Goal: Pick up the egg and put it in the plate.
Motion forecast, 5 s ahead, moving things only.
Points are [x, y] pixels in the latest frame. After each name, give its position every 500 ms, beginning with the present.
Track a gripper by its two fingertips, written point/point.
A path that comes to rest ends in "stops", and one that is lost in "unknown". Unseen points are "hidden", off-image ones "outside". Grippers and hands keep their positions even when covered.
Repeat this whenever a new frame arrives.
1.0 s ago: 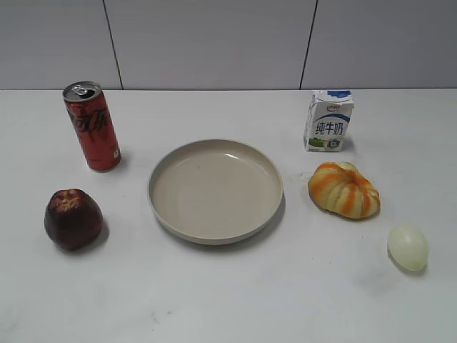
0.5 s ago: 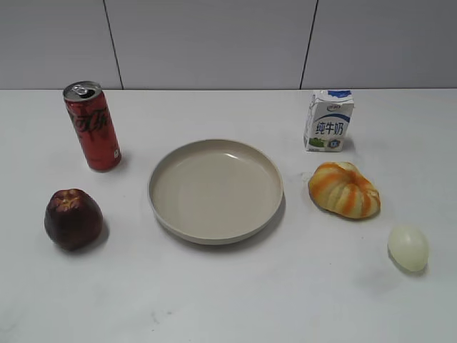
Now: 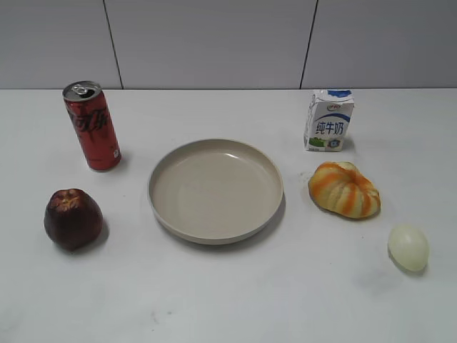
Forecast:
pale egg: [408, 248] [408, 248] [408, 248] [408, 247] [408, 240] [315, 142] [277, 159] [243, 180] [228, 189] stops
robot's right gripper: outside [442, 214]/outside [399, 246]/[439, 242] [392, 243]/[432, 238] [392, 238]/[422, 235] [293, 144]/[320, 134] [212, 172]/[236, 158] [206, 185]/[238, 167] [260, 125]/[295, 117] [372, 97]/[412, 93] [429, 168]/outside

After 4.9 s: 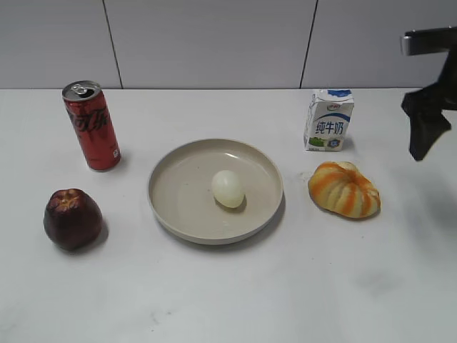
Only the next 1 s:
robot's right gripper: [418, 153]/outside outside outside

